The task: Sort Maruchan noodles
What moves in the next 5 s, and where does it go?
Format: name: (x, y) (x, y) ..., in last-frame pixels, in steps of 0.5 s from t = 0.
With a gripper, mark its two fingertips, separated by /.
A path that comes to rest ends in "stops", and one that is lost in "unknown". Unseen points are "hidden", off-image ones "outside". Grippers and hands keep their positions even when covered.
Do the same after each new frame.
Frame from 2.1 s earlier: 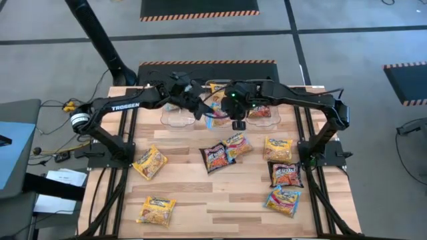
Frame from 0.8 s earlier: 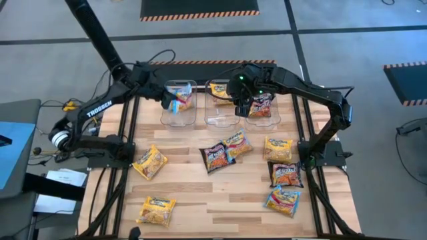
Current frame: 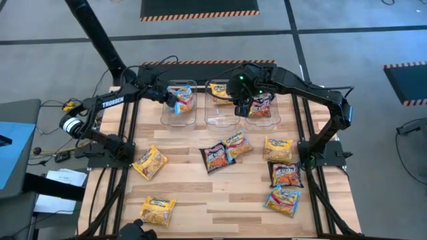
blue noodle packet: (183, 100) (183, 100) (182, 103) (180, 107) stops
robot's left gripper: (178, 99)/(178, 99) (175, 98)/(178, 99) (172, 98)/(175, 99) (171, 92)/(174, 94) (173, 92)/(176, 94) (168, 102)/(170, 105) (167, 113)/(169, 117) stops
robot's right gripper: (229, 102)/(230, 94) (229, 102)/(230, 94) (229, 102)/(230, 94) (230, 103)/(230, 95) (234, 110)/(234, 103) (252, 127)/(254, 120) (262, 148)/(265, 142) (269, 149)/(272, 143) (281, 134)/(286, 129) (279, 142)/(287, 137) (275, 151)/(283, 145)

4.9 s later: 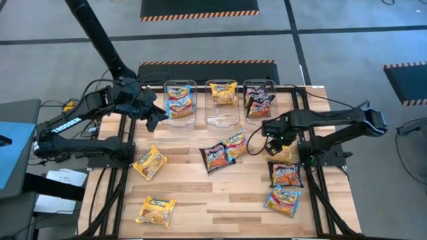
yellow noodle packet: (278, 150) (279, 150) (281, 151) (280, 153) (276, 156) (264, 150) (238, 114) (229, 82) (234, 65) (230, 72) (222, 88)
robot's right gripper: (276, 149)/(283, 144) (274, 156)/(281, 149) (276, 158)/(282, 153) (278, 156)/(279, 156) (276, 158)/(276, 158) (263, 157)/(264, 157) (240, 122)/(240, 122) (230, 88)/(230, 88) (239, 67)/(239, 67) (234, 76)/(234, 76) (227, 94)/(227, 93)

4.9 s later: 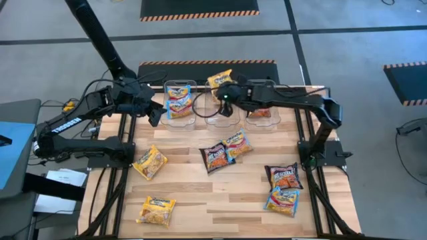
yellow noodle packet: (222, 86) (222, 94) (222, 94) (223, 95) (223, 99) (223, 101) (223, 106) stops
robot's left gripper: (164, 106)/(167, 110) (164, 106)/(167, 110) (164, 106)/(167, 110) (164, 106)/(167, 110) (164, 106)/(167, 110) (164, 106)/(167, 110) (164, 106)/(167, 110) (163, 107)/(166, 110) (164, 110)/(166, 114) (163, 116)/(166, 120) (161, 118)/(163, 122)
robot's right gripper: (225, 91)/(226, 91) (227, 99)/(227, 98) (225, 98)/(225, 98) (227, 101)/(227, 101) (221, 102)/(224, 98) (218, 100)/(221, 96) (219, 109)/(222, 105) (223, 105)/(226, 101) (226, 112)/(229, 107) (235, 134)/(238, 129) (250, 149)/(253, 144)

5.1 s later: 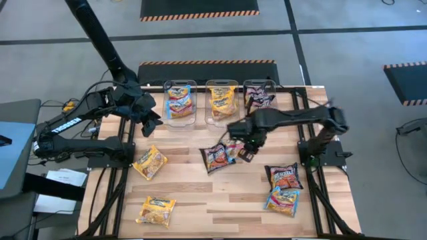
black noodle packet: (284, 178) (284, 178) (284, 178) (284, 178) (284, 178) (286, 178) (283, 177) (274, 171) (263, 151) (254, 115) (262, 104)
robot's left gripper: (161, 118)/(163, 122) (161, 118)/(163, 122) (161, 118)/(163, 122) (162, 117)/(165, 121) (162, 116)/(164, 119) (161, 114)/(164, 117) (161, 114)/(164, 117) (161, 113)/(164, 117) (161, 113)/(164, 117) (160, 111)/(163, 116) (158, 107)/(161, 110)
robot's right gripper: (253, 151)/(256, 146) (273, 155)/(278, 151) (284, 166)/(291, 161) (283, 177)/(290, 170) (281, 181)/(287, 173) (281, 183)/(286, 175) (282, 179)/(282, 179) (275, 173)/(275, 173) (259, 155)/(259, 155) (254, 117)/(254, 117) (263, 100)/(263, 99)

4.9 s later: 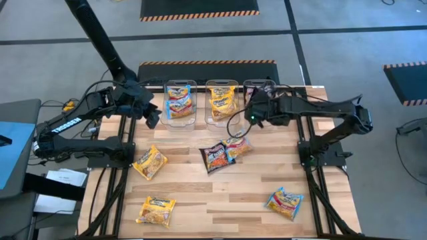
black noodle packet: (262, 103) (263, 108) (261, 110) (262, 112) (261, 114) stops
robot's left gripper: (158, 107)/(162, 111) (158, 104)/(161, 107) (160, 100)/(164, 103) (159, 99)/(163, 102) (158, 98)/(163, 101) (158, 97)/(162, 101) (162, 100)/(166, 104) (165, 117)/(169, 120) (154, 141)/(159, 145) (150, 152)/(155, 155) (150, 158)/(155, 161)
robot's right gripper: (262, 101)/(262, 101) (261, 105)/(261, 105) (261, 110)/(261, 110) (262, 112)/(264, 110) (259, 114)/(263, 111) (249, 105)/(253, 101) (243, 98)/(247, 94) (246, 96)/(249, 92) (244, 102)/(248, 99) (240, 116)/(244, 112) (237, 128)/(239, 124)

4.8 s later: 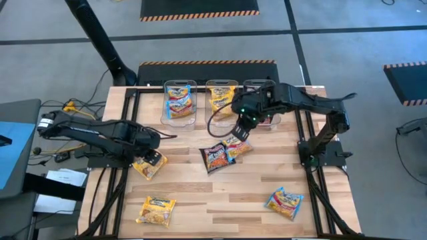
yellow noodle packet: (150, 162) (150, 162) (150, 162) (153, 161) (162, 161) (171, 160) (185, 159) stops
robot's left gripper: (147, 155)/(153, 159) (148, 158)/(154, 161) (147, 160)/(153, 162) (148, 157)/(150, 158) (162, 158)/(162, 158) (170, 156)/(170, 156) (184, 156)/(184, 156) (184, 152)/(184, 152) (182, 141)/(182, 141) (175, 133)/(175, 133) (172, 131)/(172, 131)
robot's right gripper: (238, 125)/(241, 121) (237, 130)/(239, 125) (237, 130)/(239, 125) (236, 129)/(238, 125) (235, 126)/(238, 122) (235, 119)/(238, 115) (236, 116)/(239, 112) (236, 117)/(240, 113) (232, 124)/(235, 118) (208, 135)/(212, 124) (187, 143)/(188, 131)

